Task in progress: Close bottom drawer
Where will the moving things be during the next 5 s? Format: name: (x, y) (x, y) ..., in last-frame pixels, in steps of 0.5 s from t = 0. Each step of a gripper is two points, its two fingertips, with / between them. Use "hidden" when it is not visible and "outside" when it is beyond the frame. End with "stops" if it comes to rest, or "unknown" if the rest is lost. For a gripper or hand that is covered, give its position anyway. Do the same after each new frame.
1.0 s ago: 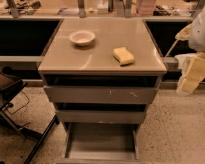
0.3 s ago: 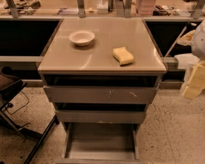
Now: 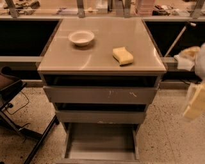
robot gripper: (179, 54)/(184, 119) (173, 84)/(168, 146) (152, 115)/(140, 163) (150, 129)/(138, 163) (146, 135)/(134, 163) (141, 145)/(131, 163) (138, 154)/(128, 163) (138, 156)/(128, 163) (136, 162)/(127, 163) outside outside

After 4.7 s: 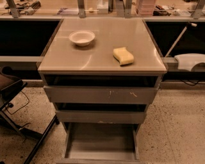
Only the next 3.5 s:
gray cabinet drawer: (101, 144) (101, 144) (101, 141) (101, 136) (101, 130) (101, 127) (101, 123) (101, 122)
robot gripper: outside outside outside outside (122, 146)/(112, 163) (119, 141)/(109, 159) (116, 135)/(105, 155) (117, 133)/(106, 151)

